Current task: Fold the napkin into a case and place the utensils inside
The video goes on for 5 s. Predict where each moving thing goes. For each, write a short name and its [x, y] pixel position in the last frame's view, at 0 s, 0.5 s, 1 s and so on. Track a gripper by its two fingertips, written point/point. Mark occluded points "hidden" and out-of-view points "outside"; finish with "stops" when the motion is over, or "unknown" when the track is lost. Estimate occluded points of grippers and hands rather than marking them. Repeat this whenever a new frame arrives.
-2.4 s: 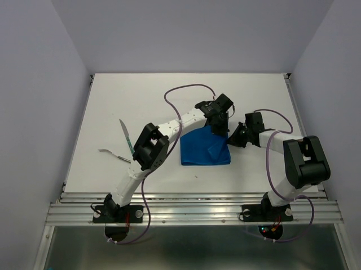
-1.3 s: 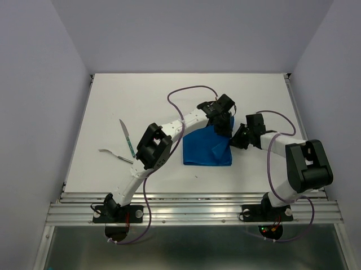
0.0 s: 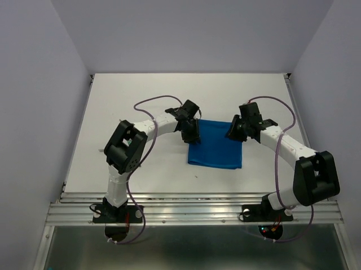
robot's left gripper: [196, 144]/[200, 143] [191, 155]/[194, 155] [191, 157]/[194, 156] [192, 169]/[193, 168] [193, 159]/[194, 159] [191, 158]/[192, 158] [189, 163]/[189, 163] [191, 139]/[192, 139] [188, 141]/[189, 141] [189, 123]/[190, 122] [187, 125]/[187, 125]
robot's right gripper: [227, 136]/[230, 137] [230, 156]/[233, 158] [233, 158]/[236, 159] [234, 162]/[236, 162] [235, 161]/[237, 162] [235, 159]/[237, 160] [235, 160]/[237, 160] [232, 138]/[234, 138] [232, 139]/[235, 140] [235, 124]/[237, 125] [235, 125]/[236, 125]

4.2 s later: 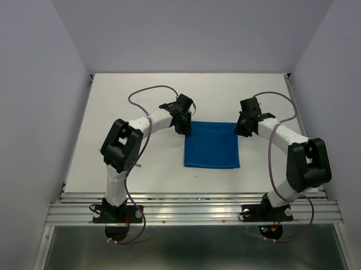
robot's left gripper: [189, 134]/[190, 134] [187, 126]/[188, 126] [186, 125]/[186, 125] [188, 120]/[188, 120] [188, 123]/[188, 123] [183, 129]/[185, 129] [187, 157]/[188, 157] [186, 158]/[187, 158] [187, 163]/[188, 163] stops
robot's right gripper: [236, 132]/[239, 133] [235, 124]/[236, 125] [235, 123]/[236, 123] [234, 120]/[235, 120] [237, 115]/[240, 116] [241, 147]/[245, 150] [239, 156]/[244, 158] [238, 158]/[241, 160] [238, 162]/[241, 164] stops

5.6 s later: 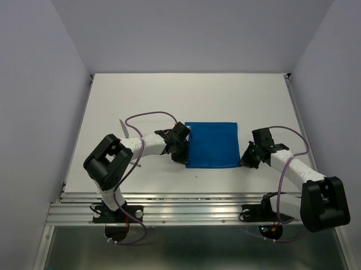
robot's left gripper: [188, 163]/[189, 163] [184, 160]/[187, 160] [173, 148]/[175, 148] [168, 149]/[170, 148] [168, 150]/[170, 149] [168, 151]/[170, 151] [168, 152]/[170, 152] [170, 153]/[172, 153] [191, 154]/[193, 154] [196, 159]/[197, 159] [195, 159]/[197, 159]
robot's right gripper: [239, 164]/[239, 164] [238, 150]/[238, 150] [213, 133]/[213, 133] [198, 126]/[198, 126] [196, 123]/[196, 123] [194, 122]/[194, 122] [193, 124]/[194, 124] [198, 118]/[201, 119] [225, 137]/[226, 138] [224, 136]/[225, 136] [224, 131]/[224, 132]

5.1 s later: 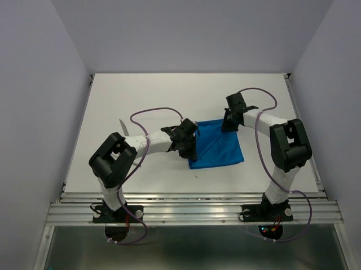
robot's left gripper: [195, 159]/[196, 159] [195, 158]/[196, 158] [196, 156]/[197, 156] [195, 158]/[196, 158] [195, 158]/[196, 158] [194, 158]/[195, 158] [193, 156]/[194, 156] [196, 151]/[197, 151] [195, 160]/[196, 160] stops
robot's right gripper: [223, 130]/[223, 130] [222, 127]/[222, 127] [225, 125]/[225, 125] [224, 121]/[224, 121] [227, 117]/[227, 117] [231, 120]/[231, 120] [231, 118]/[231, 118] [229, 116]/[229, 116] stops

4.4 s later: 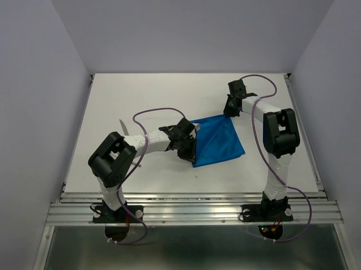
robot's left gripper: [195, 161]/[196, 161] [196, 161]/[197, 162] [197, 161]/[198, 162] [195, 158]/[196, 158] [198, 157]/[198, 157] [197, 164]/[197, 164] [196, 163]/[196, 163] [196, 163]/[196, 163] [196, 163]/[196, 163] [195, 156]/[195, 156] [186, 145]/[188, 145]
robot's right gripper: [227, 115]/[227, 115] [227, 115]/[227, 115] [227, 115]/[227, 115] [224, 109]/[230, 111] [220, 121]/[220, 121] [220, 127]/[220, 127] [210, 132]/[210, 132] [208, 143]/[208, 143] [210, 134]/[210, 134] [243, 121]/[245, 122] [241, 138]/[242, 138]

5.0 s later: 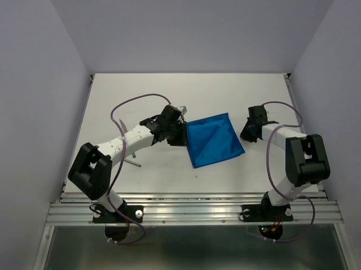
blue napkin: [215, 140] [193, 146] [192, 146] [192, 146] [192, 146] [193, 145] [199, 145] [202, 146] stops
robot's left gripper: [185, 145]/[188, 145] [179, 140]/[183, 140] [171, 139]/[180, 139] [160, 148]/[169, 147] [160, 151]/[169, 150] [161, 152]/[169, 151] [167, 155]/[175, 153] [171, 147]/[180, 145] [155, 135]/[163, 131] [148, 139]/[156, 134] [148, 143]/[156, 138]
robot's right gripper: [241, 138]/[242, 138] [218, 158]/[219, 159] [229, 148]/[231, 148] [221, 135]/[223, 136] [219, 134]/[221, 135] [221, 131]/[222, 132] [220, 122]/[223, 123] [220, 126]/[222, 127] [188, 150]/[195, 149] [175, 162]/[184, 159] [178, 163]/[183, 162]

